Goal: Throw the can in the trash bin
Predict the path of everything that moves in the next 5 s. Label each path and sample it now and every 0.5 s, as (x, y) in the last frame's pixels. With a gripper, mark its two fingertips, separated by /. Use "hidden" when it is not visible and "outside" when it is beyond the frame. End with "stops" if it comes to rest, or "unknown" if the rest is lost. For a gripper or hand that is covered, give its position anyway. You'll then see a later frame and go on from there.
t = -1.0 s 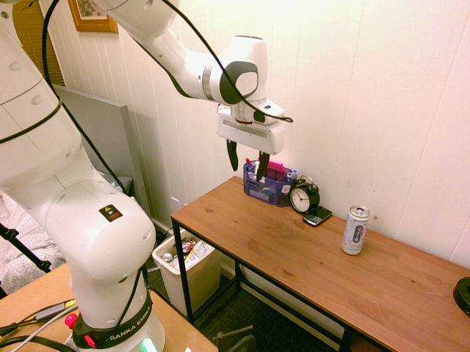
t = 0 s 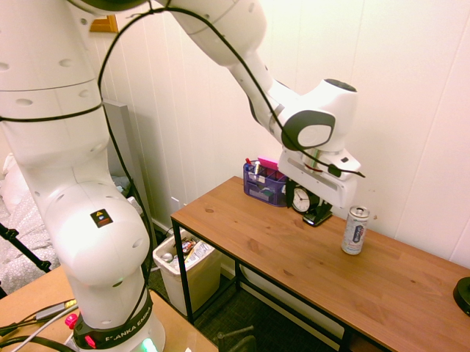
silver drink can: (355, 230) (355, 230) (355, 230) (355, 230) (350, 223) (309, 190) (241, 133) (202, 128) (175, 142) (179, 179) (196, 249)
gripper: (315, 225)/(291, 208) (352, 226)/(328, 209) (367, 229)/(345, 213) (370, 226)/(350, 212) (367, 221)/(352, 211) (319, 181)/(304, 175) (231, 106)/(218, 106) (192, 109)/(179, 109) (179, 132)/(165, 130) (179, 136)/(166, 135) (187, 130)/(166, 128)

